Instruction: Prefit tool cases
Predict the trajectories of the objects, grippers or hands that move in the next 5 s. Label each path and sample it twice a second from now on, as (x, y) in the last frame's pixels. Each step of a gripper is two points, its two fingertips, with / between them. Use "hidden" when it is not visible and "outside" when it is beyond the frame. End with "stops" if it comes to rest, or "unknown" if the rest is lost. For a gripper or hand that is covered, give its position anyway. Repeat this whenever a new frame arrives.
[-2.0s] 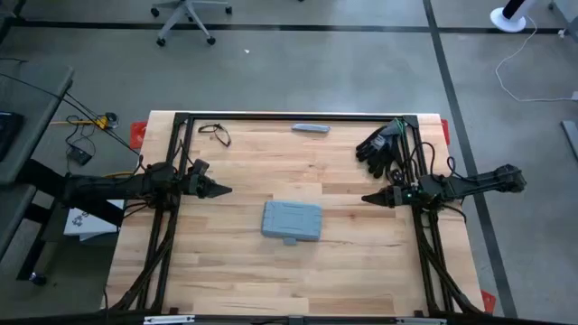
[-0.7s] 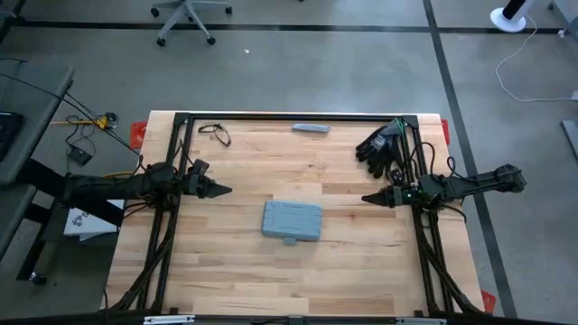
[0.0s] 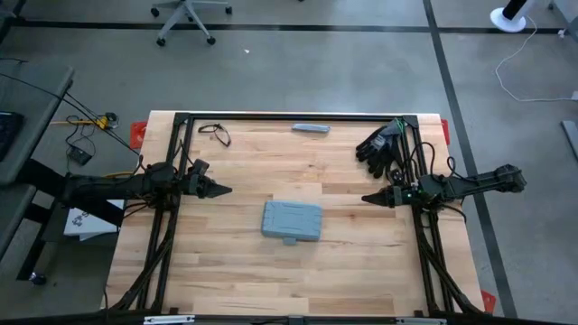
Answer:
robot's left gripper: (231, 191)/(231, 190) (231, 191)/(231, 190) (231, 191)/(231, 190) (231, 191)/(231, 190) (231, 191)/(231, 190) (231, 191)/(231, 190) (231, 191)/(231, 190) (231, 191)/(231, 190) (231, 191)/(231, 190) (232, 172)/(232, 173) (227, 160)/(228, 161)
robot's right gripper: (362, 199)/(362, 199) (362, 199)/(362, 199) (362, 199)/(362, 199) (362, 199)/(362, 199) (362, 199)/(362, 199) (362, 199)/(362, 199) (362, 199)/(362, 199) (362, 199)/(362, 199) (362, 199)/(362, 199) (363, 205)/(363, 205) (366, 212)/(366, 212)

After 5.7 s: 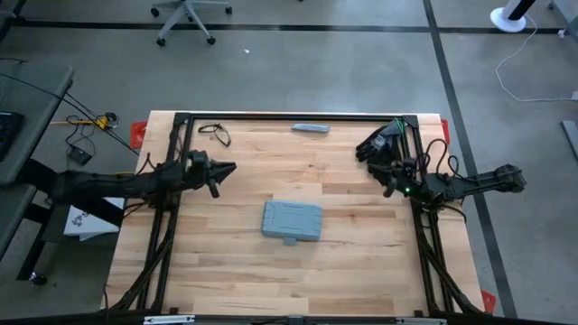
blue-grey plastic tool case: (292, 221) (292, 221) (292, 221) (292, 221) (292, 221) (292, 221) (292, 221) (292, 216) (293, 207) (296, 198) (304, 203)
robot's left gripper: (236, 165)/(236, 166) (264, 175)/(265, 178) (274, 181)/(274, 183) (274, 184)/(274, 186) (274, 187)/(274, 190) (273, 192)/(274, 194) (273, 198)/(274, 200) (283, 200)/(283, 202) (285, 219)/(285, 222) stops
robot's right gripper: (368, 165)/(368, 165) (366, 170)/(366, 170) (361, 158)/(361, 157) (352, 159)/(352, 159) (350, 163)/(350, 163) (342, 182)/(342, 182) (316, 197)/(316, 197) (294, 222)/(294, 222) (305, 197)/(305, 197) (307, 194)/(307, 194) (316, 201)/(316, 201)

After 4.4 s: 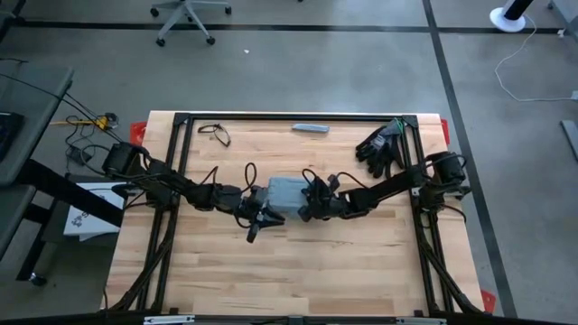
blue-grey plastic tool case: (295, 198) (303, 201) (315, 215) stops
robot's left gripper: (285, 221)/(285, 223) (284, 222)/(283, 224) (283, 219)/(283, 222) (282, 214)/(282, 217) (282, 209)/(282, 211) (277, 209)/(277, 212) (276, 209)/(277, 212) (277, 208)/(278, 211) (288, 217)/(288, 219) (285, 219)/(285, 221) (283, 220)/(283, 223)
robot's right gripper: (306, 194)/(306, 194) (314, 200)/(314, 200) (325, 211)/(325, 211) (353, 221)/(353, 221) (350, 229)/(350, 229) (347, 223)/(347, 223) (344, 221)/(344, 221) (345, 227)/(345, 227) stops

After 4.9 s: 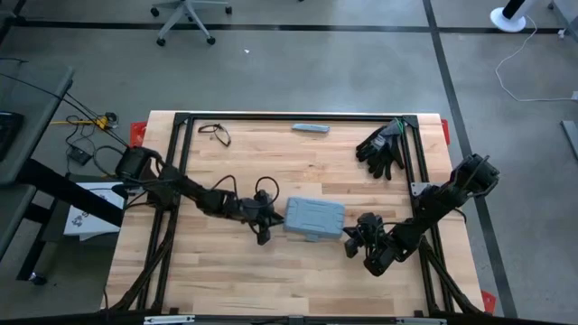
blue-grey plastic tool case: (313, 218) (312, 218) (313, 218) (314, 218) (315, 218) (314, 218) (314, 208) (313, 198) (312, 194) (312, 188) (314, 185)
robot's left gripper: (284, 220)/(284, 222) (282, 220)/(283, 223) (284, 220)/(285, 223) (285, 220)/(285, 222) (286, 219)/(286, 222) (286, 209)/(286, 212) (286, 196)/(287, 199) (288, 184)/(289, 187) (286, 182)/(287, 184) (288, 165)/(290, 167) (286, 176)/(287, 178)
robot's right gripper: (343, 229)/(343, 229) (342, 229)/(342, 229) (341, 229)/(341, 229) (341, 230)/(341, 230) (342, 228)/(342, 228) (344, 220)/(344, 220) (342, 211)/(342, 211) (341, 204)/(341, 204) (341, 200)/(341, 200) (340, 189)/(340, 189) (339, 193)/(339, 193)

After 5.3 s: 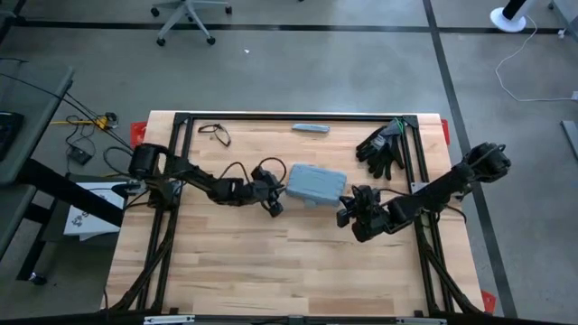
blue-grey plastic tool case: (316, 185) (320, 187) (321, 188) (321, 189) (326, 194) (330, 199) (332, 206) stops
robot's left gripper: (285, 188)/(286, 191) (283, 210)/(284, 213) (290, 190)/(291, 192) (303, 147)/(304, 147) (305, 172)/(305, 172) (298, 199)/(298, 199) (302, 216)/(302, 216) (305, 221)/(305, 221) (305, 215)/(305, 215) stops
robot's right gripper: (339, 196)/(339, 196) (329, 216)/(329, 216) (328, 227)/(328, 227) (320, 219)/(320, 219) (319, 217)/(319, 217) (324, 230)/(324, 230) (344, 231)/(345, 231) (358, 230)/(361, 229) (354, 220)/(357, 218) (351, 220)/(354, 219) (349, 216)/(353, 214)

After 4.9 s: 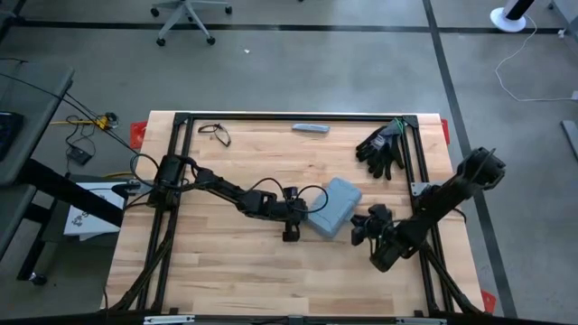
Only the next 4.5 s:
blue-grey plastic tool case: (332, 208) (330, 204) (329, 204) (328, 203) (326, 201) (323, 196) (319, 185) (315, 178) (311, 176) (309, 174)
robot's left gripper: (305, 215)/(305, 215) (305, 215)/(305, 215) (306, 215)/(306, 215) (302, 215)/(302, 216) (296, 221)/(296, 221) (290, 229)/(290, 229) (289, 233)/(289, 233) (289, 233)/(289, 233) (290, 233)/(290, 233) (295, 229)/(295, 229)
robot's right gripper: (350, 218)/(353, 216) (345, 210)/(348, 208) (339, 206)/(342, 205) (332, 203)/(335, 201) (325, 198)/(328, 196) (319, 188)/(322, 186) (315, 169)/(318, 166) (312, 154)/(315, 152) (312, 151)/(315, 149) (314, 156)/(317, 154)

